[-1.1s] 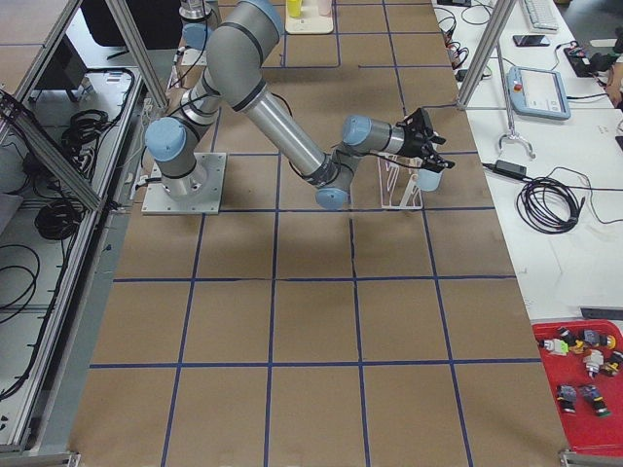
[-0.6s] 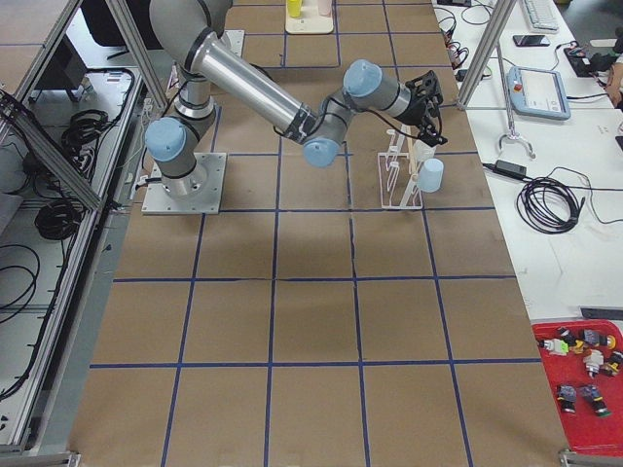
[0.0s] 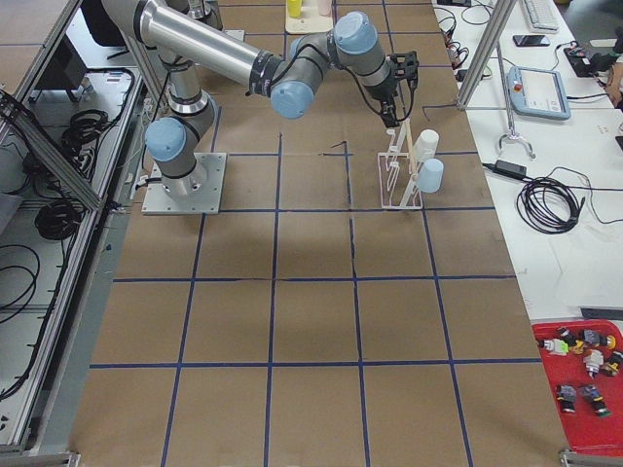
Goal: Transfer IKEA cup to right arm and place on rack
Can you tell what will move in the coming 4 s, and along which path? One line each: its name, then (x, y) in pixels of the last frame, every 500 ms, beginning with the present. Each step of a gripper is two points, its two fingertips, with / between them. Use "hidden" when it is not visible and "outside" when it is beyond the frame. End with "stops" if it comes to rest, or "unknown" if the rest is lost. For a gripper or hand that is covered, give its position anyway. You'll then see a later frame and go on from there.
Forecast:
robot's right gripper: (395, 97)/(396, 125) (354, 102)/(351, 127) (346, 90)/(343, 112) (344, 74)/(342, 95) (341, 63)/(341, 84) stops

